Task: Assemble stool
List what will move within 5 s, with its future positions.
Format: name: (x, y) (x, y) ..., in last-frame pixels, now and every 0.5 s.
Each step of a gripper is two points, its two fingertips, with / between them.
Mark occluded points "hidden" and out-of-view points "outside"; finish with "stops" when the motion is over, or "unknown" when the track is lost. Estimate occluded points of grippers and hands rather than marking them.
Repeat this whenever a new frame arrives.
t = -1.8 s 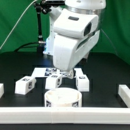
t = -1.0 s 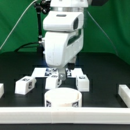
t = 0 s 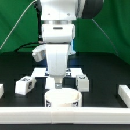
round white stool seat: (63, 100) (63, 100) (63, 100) (63, 100) (67, 100) (78, 101) (88, 102) (98, 102) (108, 102) (110, 102) (110, 102)
gripper: (59, 87)/(59, 79) (62, 90)/(62, 82) (63, 95)/(63, 86) (61, 96)/(62, 89) (61, 93)/(61, 92) (61, 93)/(61, 92) (81, 95)/(81, 95) (108, 95)/(108, 95) (110, 96)/(110, 95) (110, 94)/(110, 86) (99, 81)/(101, 73)

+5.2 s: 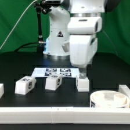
gripper: (87, 78)/(90, 72) (79, 77)/(84, 70) (70, 77)/(86, 72) (70, 77)/(89, 73) (72, 77)/(93, 76) (76, 77)/(97, 77) (75, 81)/(96, 80) (73, 80)/(93, 79) (73, 79)/(93, 78) (73, 79)/(93, 79) (74, 84)/(93, 83)

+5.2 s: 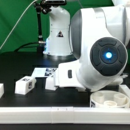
white stool leg with tags: (82, 83) (83, 82) (84, 80) (87, 75) (90, 74) (93, 72) (96, 71) (101, 70) (110, 76) (116, 82) (117, 84)
gripper: (74, 85)/(93, 84) (79, 85)/(89, 85) (80, 80)/(90, 79) (80, 79)/(91, 78) (85, 75)/(96, 75) (86, 74)/(98, 73) (91, 70)/(104, 69) (92, 65)/(105, 65) (105, 72)/(119, 70) (109, 77)/(122, 75) (110, 80)/(124, 79)

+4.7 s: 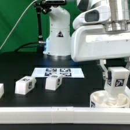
white stool leg with tags: (117, 83) (117, 85) (115, 85) (114, 88) (114, 92) (113, 93) stops
gripper: (110, 79)/(124, 77) (110, 81)/(124, 79) (109, 79)/(123, 78) (108, 84)/(121, 82) (108, 88)/(121, 86) (106, 89)/(122, 87) (103, 84)/(129, 81) (103, 81)/(129, 78) (100, 83)/(125, 80) (99, 84)/(125, 80) (105, 84)/(118, 82)

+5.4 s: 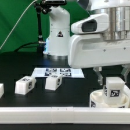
white stool leg with tags: (114, 93) (114, 92) (117, 91) (120, 91) (121, 91) stops
gripper: (105, 84)/(118, 82) (106, 82)/(121, 82) (112, 81)/(124, 82) (121, 80)/(129, 83) (124, 80)/(128, 83) (125, 80)/(125, 84) (124, 75)/(128, 81) (124, 72)/outside (120, 72)/outside (117, 74)/outside (115, 73)/outside

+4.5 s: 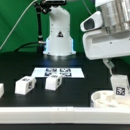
white stool leg with tags: (121, 91) (121, 91) (121, 91) (121, 91) (121, 91) (121, 91) (121, 91) (122, 91) (124, 91) stops
gripper: (117, 74)/outside (115, 73)/outside (116, 76)/outside (118, 79)/outside (120, 83)/(127, 75) (120, 87)/(126, 78) (120, 85)/(125, 80) (118, 84)/(128, 81) (118, 83)/outside (118, 82)/outside (118, 82)/outside

